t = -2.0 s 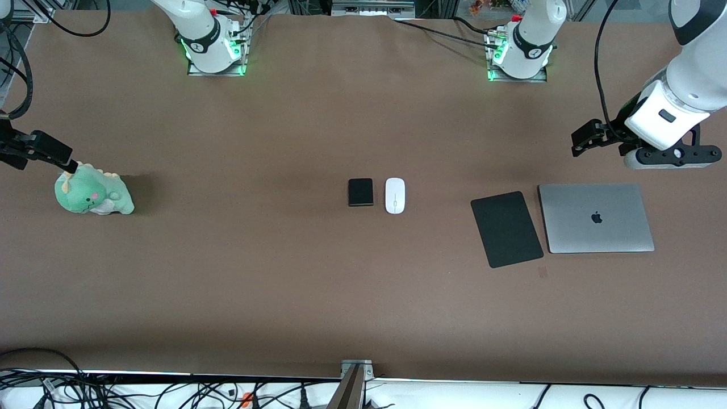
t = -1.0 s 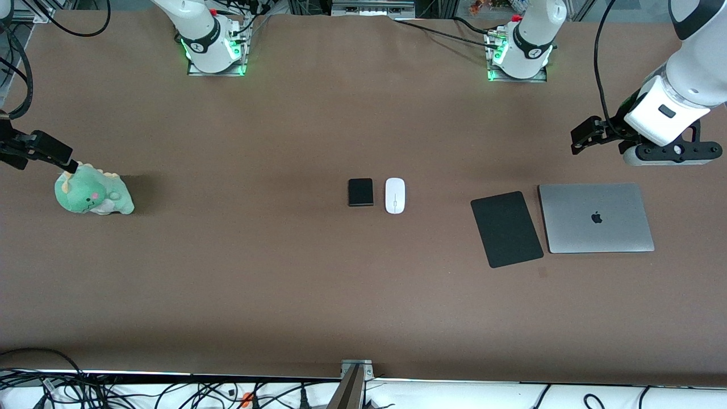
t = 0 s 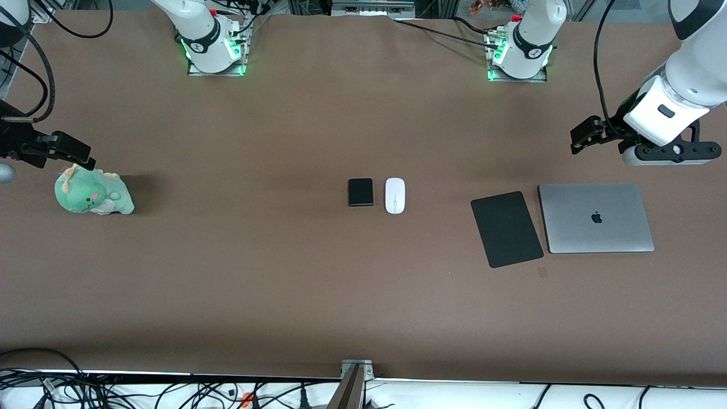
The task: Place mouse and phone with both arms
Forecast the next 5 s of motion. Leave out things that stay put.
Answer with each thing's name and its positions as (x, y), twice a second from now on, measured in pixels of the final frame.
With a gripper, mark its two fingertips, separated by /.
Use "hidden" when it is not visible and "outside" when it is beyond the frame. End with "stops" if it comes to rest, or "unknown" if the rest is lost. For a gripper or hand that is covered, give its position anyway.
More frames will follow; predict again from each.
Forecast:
robot's left gripper: (574, 149)/(618, 149) (574, 149)/(618, 149) (573, 149)/(617, 149) (551, 151)/(594, 151) (525, 158)/(567, 156) (491, 175)/(530, 172) (428, 195)/(462, 194) (399, 191)/(430, 194) (378, 181)/(407, 187) stops
robot's right gripper: (46, 164)/(91, 166) (58, 165)/(103, 166) (95, 169)/(137, 172) (154, 182)/(194, 187) (169, 190)/(208, 194) (172, 193)/(211, 197) (172, 194)/(211, 198) (174, 196)/(212, 201) stops

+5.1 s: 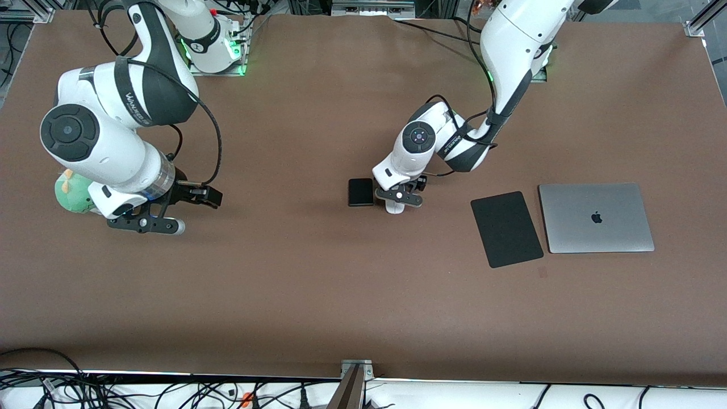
white computer mouse: (394, 195) (395, 198) (430, 215) (481, 220) (508, 218) (506, 222) stops
robot's left gripper: (383, 182)/(410, 188) (388, 185)/(406, 189) (417, 204)/(437, 206) (467, 207)/(487, 206) (495, 205)/(514, 205) (492, 210)/(511, 210) (492, 220)/(517, 219) (512, 216)/(545, 215) (554, 167)/(598, 163) (582, 161)/(625, 156) (581, 157)/(624, 153)
robot's right gripper: (175, 200)/(213, 204) (175, 200)/(213, 205) (177, 201)/(215, 205) (225, 197)/(262, 200) (287, 200)/(322, 200) (335, 193)/(367, 192) (341, 193)/(371, 192) (344, 194)/(373, 194) (345, 196)/(374, 195) stops

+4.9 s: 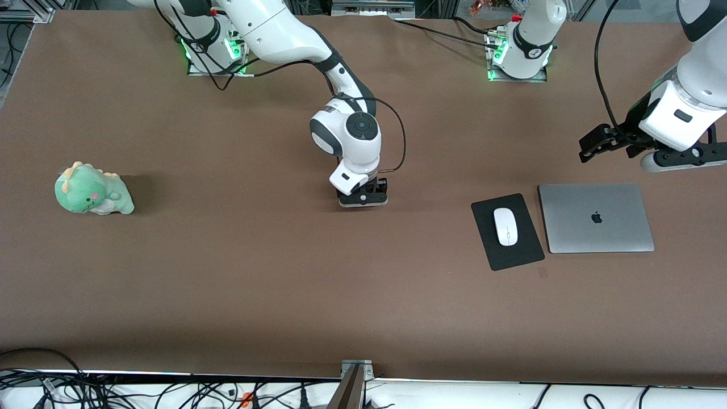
small black phone: (360, 192) (338, 211) (279, 226) (200, 239) (173, 220) (163, 210) stops
robot's left gripper: (583, 158)/(626, 153) (581, 157)/(625, 153) (584, 158)/(627, 153) (590, 161)/(633, 155) (599, 163)/(641, 155) (600, 163)/(642, 156) (592, 164)/(634, 158) stops
robot's right gripper: (348, 200)/(372, 199) (329, 209)/(353, 208) (273, 233)/(299, 229) (203, 237)/(230, 236) (176, 224)/(201, 224) (151, 216)/(175, 217) (146, 213)/(171, 215) (146, 212)/(175, 214) (142, 215)/(173, 215) (106, 200)/(142, 200) (66, 166)/(105, 166)

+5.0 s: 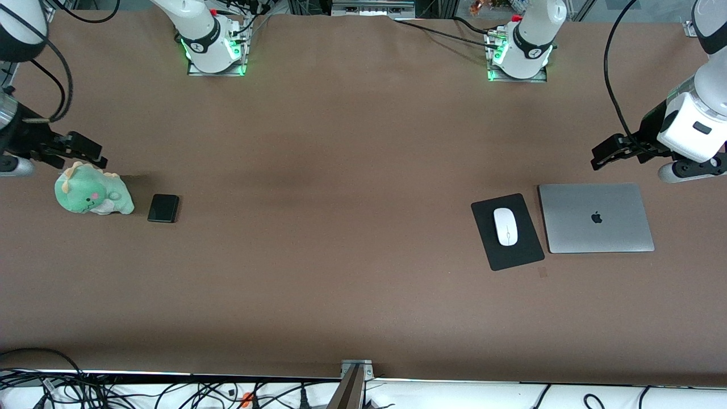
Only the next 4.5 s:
robot's right gripper: (64, 165)/(103, 165) (31, 155)/(76, 154) (34, 156)/(81, 154) stops

